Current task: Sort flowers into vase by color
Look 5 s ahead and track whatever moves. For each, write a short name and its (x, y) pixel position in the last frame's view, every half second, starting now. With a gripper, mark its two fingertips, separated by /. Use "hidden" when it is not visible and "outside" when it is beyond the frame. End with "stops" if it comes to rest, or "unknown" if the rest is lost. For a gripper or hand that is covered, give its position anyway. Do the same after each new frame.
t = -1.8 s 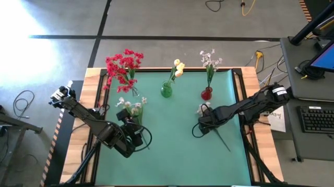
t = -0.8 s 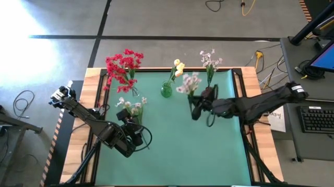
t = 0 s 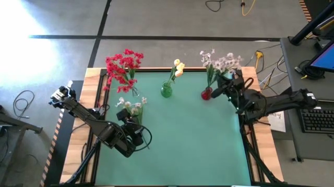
pale pink flower bunch: (224, 70) (222, 71) (220, 71) (219, 72) (218, 73) (213, 76) (208, 79) (204, 81) stops
robot's left gripper: (139, 116)/(144, 126) (139, 115)/(145, 125) (139, 115)/(145, 125) (139, 115)/(145, 125) (139, 115)/(145, 125) (139, 115)/(145, 125) (139, 116)/(144, 127) (135, 125)/(140, 136) (130, 129)/(137, 137) (129, 131)/(138, 136) (133, 128)/(143, 131)
robot's right gripper: (217, 73)/(217, 73) (217, 73)/(218, 73) (214, 75)/(215, 74) (215, 75)/(215, 75) (213, 77)/(214, 77) (211, 78)/(214, 77) (211, 81)/(219, 78) (210, 88)/(217, 86) (210, 91)/(217, 88) (208, 98)/(214, 96) (207, 101)/(213, 97)

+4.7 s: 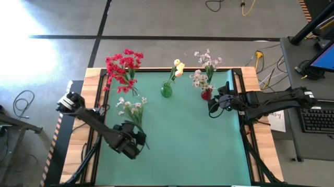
pale pink flower bunch: (134, 116) (134, 116) (134, 116) (145, 113) (151, 113) (165, 112) (181, 119) (191, 122) (194, 121) (196, 120) (222, 89)
robot's left gripper: (131, 129)/(141, 132) (134, 128)/(144, 131) (137, 128)/(145, 130) (141, 130)/(141, 130) (140, 133)/(140, 133) (147, 127)/(147, 127) (162, 137)/(162, 137) (171, 132)/(171, 132) (176, 134)/(176, 134) (173, 128)/(175, 132) (166, 123)/(169, 132)
robot's right gripper: (208, 100)/(214, 97) (207, 102)/(213, 98) (207, 105)/(213, 100) (207, 106)/(212, 101) (207, 114)/(211, 109) (202, 126)/(204, 120) (181, 137)/(181, 125) (180, 136)/(179, 124) (178, 130)/(178, 122) (179, 126)/(179, 125) (209, 91)/(210, 91)

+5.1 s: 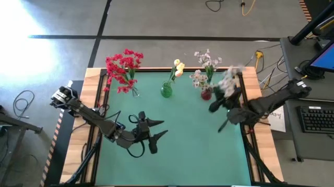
pale pink flower bunch: (225, 84) (233, 73) (230, 71) (223, 72) (221, 72) (221, 74) (220, 78) (218, 82) (217, 85) stops
robot's left gripper: (165, 122)/(168, 130) (162, 118)/(166, 126) (162, 118)/(166, 126) (161, 118)/(164, 126) (149, 111)/(153, 119) (144, 107)/(147, 115) (144, 107)/(148, 115) (143, 106)/(147, 114) (132, 119)/(132, 128) (126, 130)/(125, 139) (120, 128)/(116, 137)
robot's right gripper: (214, 88)/(214, 88) (221, 81)/(221, 80) (222, 76)/(223, 76) (217, 79)/(217, 79) (214, 80)/(216, 80) (213, 81)/(216, 80) (210, 85)/(216, 82) (210, 92)/(220, 87) (216, 98)/(224, 93) (218, 101)/(225, 95) (218, 108)/(222, 99)

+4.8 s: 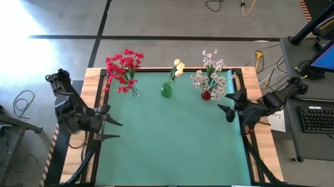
robot's left gripper: (123, 127)/(121, 136) (116, 131)/(111, 139) (119, 123)/(115, 131) (121, 115)/(120, 123) (123, 112)/(123, 120) (123, 112)/(123, 120) (123, 111)/(123, 119) stops
robot's right gripper: (218, 104)/(223, 95) (218, 120)/(218, 109) (217, 124)/(215, 112) (215, 119)/(213, 108) (213, 115)/(212, 104) (215, 114)/(214, 102) (212, 115)/(212, 104) stops

